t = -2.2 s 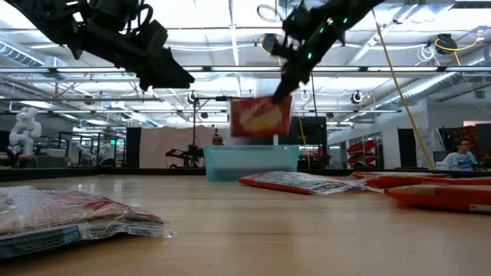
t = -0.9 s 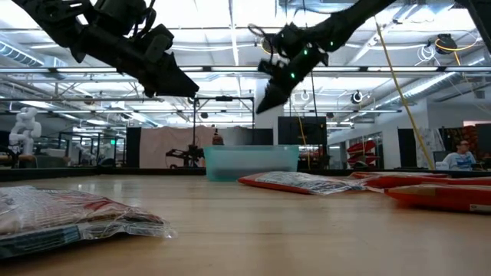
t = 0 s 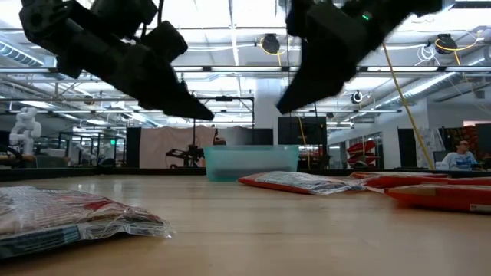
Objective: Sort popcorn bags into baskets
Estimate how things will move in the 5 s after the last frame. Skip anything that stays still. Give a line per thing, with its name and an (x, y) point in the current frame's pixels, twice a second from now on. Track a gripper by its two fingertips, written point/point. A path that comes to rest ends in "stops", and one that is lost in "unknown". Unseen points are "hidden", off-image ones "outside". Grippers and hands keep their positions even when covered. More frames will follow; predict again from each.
red popcorn bag: (298, 182) (298, 182) (294, 183) (291, 184) (290, 184) (285, 184) (267, 177) (241, 166) (233, 148) (213, 113) (214, 88)
robot's left gripper: (213, 117)/(210, 115) (208, 131)/(202, 130) (204, 125)/(194, 124) (213, 110)/(191, 126) (243, 139)/(227, 163) (243, 140)/(231, 159) (239, 148)/(226, 168) (231, 151)/(220, 182) (224, 154)/(223, 157) (208, 87)/(208, 86) (210, 61)/(210, 61)
robot's right gripper: (278, 106)/(281, 111) (311, 183)/(312, 179) (298, 194)/(299, 193) (255, 132)/(255, 132) (322, 162)/(322, 164) (342, 194)/(347, 193) (312, 185)/(313, 185) (272, 160)/(272, 160) (259, 132)/(260, 133) (251, 72)/(258, 80) (234, 97)/(242, 99)

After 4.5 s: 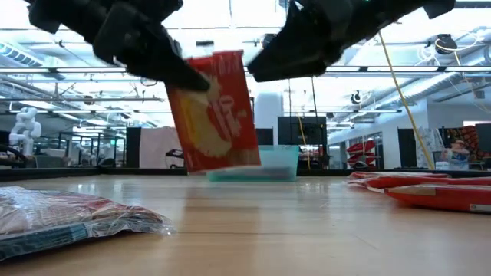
red popcorn bag: (213, 113) (214, 88) (216, 64) (223, 54) (253, 101) (262, 118) (257, 112) (242, 77) (242, 77) (252, 108) (253, 134)
robot's left gripper: (208, 87)/(208, 86) (210, 61)/(210, 61) (208, 32)/(207, 31) (206, 8)/(203, 4) (219, 4)/outside (245, 60)/(241, 41) (256, 87)/(255, 83) (228, 52)/(228, 51) (231, 44)/(231, 43) (240, 99)/(240, 98) (243, 114)/(244, 111)
robot's right gripper: (251, 72)/(258, 80) (234, 97)/(242, 99) (234, 93)/(240, 95) (244, 91)/(244, 92) (302, 134)/(302, 134) (313, 141)/(313, 141) (308, 142)/(308, 143) (300, 93)/(302, 95) (302, 79)/(305, 83) (309, 90)/(313, 93) (305, 83)/(308, 86)

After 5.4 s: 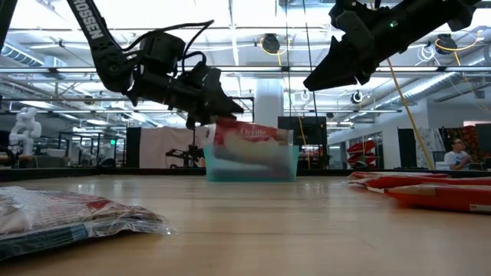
red popcorn bag: (250, 146) (250, 166) stops
red popcorn bag: (432, 183) (432, 183) (432, 183) (432, 183) (423, 181) (366, 156) (318, 136) (303, 131) (302, 129) (304, 129) (300, 128)
red popcorn bag: (451, 198) (451, 198) (451, 198) (451, 198) (431, 195) (426, 194) stops
robot's left gripper: (237, 117)/(243, 110) (224, 97)/(227, 89) (197, 97)/(196, 90) (196, 90)/(195, 85) (196, 90)/(195, 85) (195, 80)/(194, 74) (208, 80)/(209, 67) (271, 108)/(287, 100) (296, 127)/(324, 130) (296, 117)/(327, 117) (260, 98)/(287, 101)
robot's right gripper: (306, 84)/(309, 87) (325, 104)/(328, 109) (391, 127)/(386, 136) (384, 172)/(372, 167) (368, 182)/(362, 177) (310, 134)/(310, 134) (276, 84)/(276, 84) (277, 81)/(277, 81) (278, 81)/(278, 81) (278, 81)/(278, 81) (279, 77)/(279, 77)

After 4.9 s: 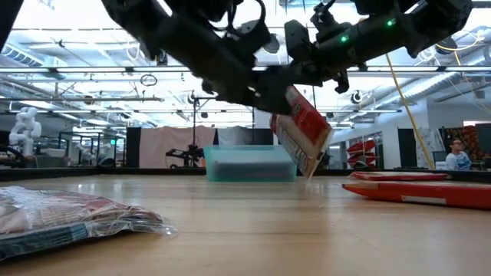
red popcorn bag: (301, 130) (295, 120) (296, 123) (285, 125) (274, 128) (264, 129) (259, 121) (257, 104) (260, 75) (259, 56) (252, 71)
robot's left gripper: (262, 102)/(289, 109) (284, 104)/(312, 109) (282, 94)/(312, 100) (258, 96)/(284, 111) (255, 89)/(273, 98) (240, 63)/(242, 69) (248, 101)/(247, 105) (224, 53)/(224, 53) (227, 31)/(227, 31) (248, 44)/(248, 44) (254, 63)/(254, 63)
robot's right gripper: (278, 80)/(278, 80) (278, 69)/(278, 69) (278, 70)/(278, 70) (278, 66)/(278, 66) (281, 78)/(281, 78) (275, 81)/(275, 81) (270, 76)/(270, 76) (280, 25)/(283, 37) (267, 16)/(274, 46) (262, 23)/(271, 56) (255, 33)/(265, 65)

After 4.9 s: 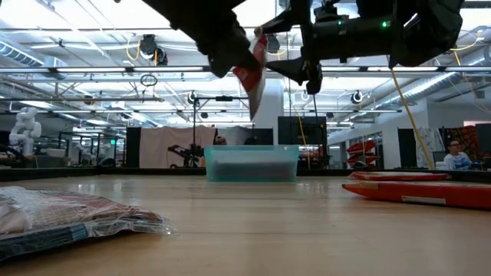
red popcorn bag: (251, 72) (256, 69) (274, 89) (281, 76) (262, 70) (236, 64) (211, 59) (203, 36) (207, 18) (216, 14) (218, 9)
robot's left gripper: (258, 64)/(258, 64) (250, 63)/(250, 63) (250, 64)/(250, 64) (255, 63)/(256, 66) (194, 65)/(201, 58) (219, 70)/(218, 51) (209, 58)/(202, 37) (205, 46)/(204, 45) (196, 11)/(195, 10) (208, 7)/(208, 5) (211, 6)/(211, 5)
robot's right gripper: (255, 31)/(265, 63) (277, 37)/(281, 53) (303, 65)/(299, 66) (285, 80)/(285, 79) (289, 61)/(288, 59) (260, 63)/(259, 61) (228, 58)/(228, 56) (235, 67)/(233, 52) (240, 33)/(250, 36) (240, 20)/(249, 32) (250, 11)/(257, 27)

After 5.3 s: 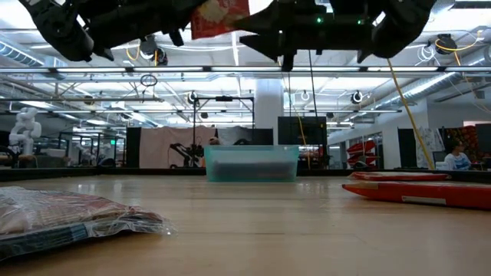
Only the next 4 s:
red popcorn bag: (220, 7) (224, 11) (247, 45) (257, 91) (253, 131) (254, 145) (252, 156) stops
robot's left gripper: outside outside (197, 52)/(202, 43) (184, 88)/(187, 80) (180, 89)/(180, 83) (179, 88)/(179, 82) (176, 93)/(176, 88) stops
robot's right gripper: (235, 26)/(240, 40) (241, 23)/(241, 23) (281, 49)/(282, 49) (281, 86)/(281, 86) (274, 121)/(274, 121) (274, 133)/(274, 134) (267, 132)/(268, 134) (269, 152)/(270, 152) (269, 150)/(269, 150)

